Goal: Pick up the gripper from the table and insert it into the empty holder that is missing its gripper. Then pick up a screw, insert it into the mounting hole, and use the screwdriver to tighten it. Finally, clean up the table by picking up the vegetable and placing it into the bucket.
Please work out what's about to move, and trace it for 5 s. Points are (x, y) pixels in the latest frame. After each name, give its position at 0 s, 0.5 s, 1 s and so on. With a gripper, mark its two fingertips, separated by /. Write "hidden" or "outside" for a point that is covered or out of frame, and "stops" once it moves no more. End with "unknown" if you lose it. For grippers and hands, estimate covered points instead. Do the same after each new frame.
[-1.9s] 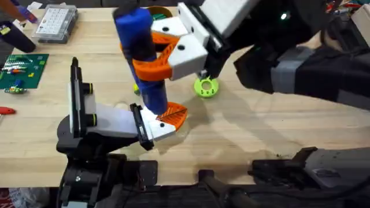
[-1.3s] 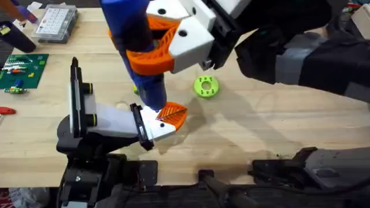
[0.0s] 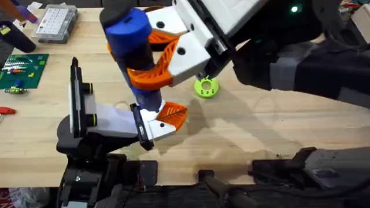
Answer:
blue electric screwdriver: (134, 55) (135, 59) (136, 58) (137, 59) (138, 61) (139, 62) (139, 62) (137, 59) (123, 36) (145, 33) (180, 32)
robot's right gripper: (119, 68)/(118, 68) (119, 70)/(119, 69) (121, 68)/(121, 68) (122, 68)/(121, 67) (124, 71)/(124, 71) (124, 71)/(124, 71) (124, 71)/(124, 71) (125, 71)/(125, 71) (96, 35)/(96, 35) (115, 22)/(115, 22) (160, 16)/(160, 16)

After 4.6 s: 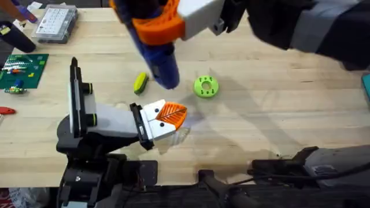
blue electric screwdriver: (150, 32) (187, 32) (233, 48) (254, 60) (255, 67) (253, 67) stops
robot's left gripper: (187, 111)/(187, 111) (187, 111)/(187, 111) (187, 111)/(187, 111) (187, 111)/(187, 111) (187, 111)/(187, 111) (187, 111)/(187, 111) (180, 97)/(194, 126) stops
robot's right gripper: (127, 23)/(126, 23) (170, 17)/(170, 17) (225, 41)/(225, 41) (244, 53)/(245, 53) (241, 69)/(241, 69) (241, 70)/(241, 69) (238, 66)/(240, 40) (238, 60)/(252, 32) stops

